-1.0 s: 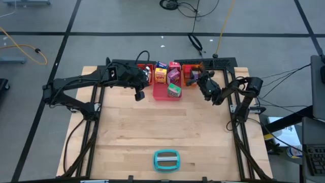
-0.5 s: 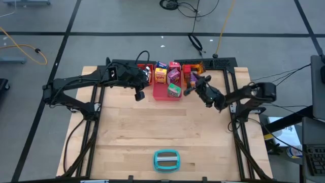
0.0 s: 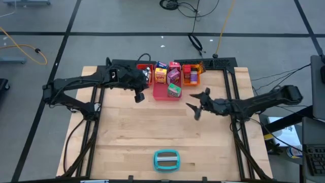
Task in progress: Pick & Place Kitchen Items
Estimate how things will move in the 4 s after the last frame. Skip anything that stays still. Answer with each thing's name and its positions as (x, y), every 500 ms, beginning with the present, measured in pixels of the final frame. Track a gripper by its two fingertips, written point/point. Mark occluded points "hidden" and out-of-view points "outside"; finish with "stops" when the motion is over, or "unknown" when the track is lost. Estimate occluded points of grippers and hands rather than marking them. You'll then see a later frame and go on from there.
robot's left gripper: (148, 85)/(148, 87) (141, 96)/(141, 98) (132, 101)/(132, 103) stops
robot's right gripper: (185, 102)/(189, 94) (200, 105)/(203, 98) (206, 110)/(207, 102) (207, 114)/(207, 106) (207, 114)/(207, 105) (207, 113)/(206, 104) (204, 117)/(203, 109) (204, 116)/(203, 108) (205, 114)/(204, 106)

